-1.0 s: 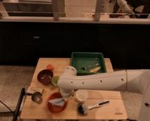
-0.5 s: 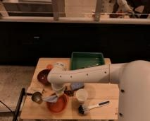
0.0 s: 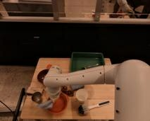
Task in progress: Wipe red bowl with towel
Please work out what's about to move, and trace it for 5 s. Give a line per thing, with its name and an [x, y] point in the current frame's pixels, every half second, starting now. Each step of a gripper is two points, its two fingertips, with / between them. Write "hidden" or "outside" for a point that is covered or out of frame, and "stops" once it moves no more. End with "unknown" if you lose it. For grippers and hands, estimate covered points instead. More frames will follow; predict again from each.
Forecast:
light blue towel: [46, 105] [45, 116] [49, 110] [52, 104] [53, 100] [49, 106] [46, 110] [52, 110] [58, 101] [53, 99] [47, 103]
robot's right gripper: [54, 102]/[52, 99] [54, 113]/[52, 111] [63, 110]/[61, 107] [65, 99]/[63, 97] [60, 96]/[59, 94] [53, 100]/[51, 98] [52, 107]/[50, 105] [61, 107]/[59, 105] [67, 99]/[65, 97] [62, 95]/[60, 93] [54, 98]/[52, 97]

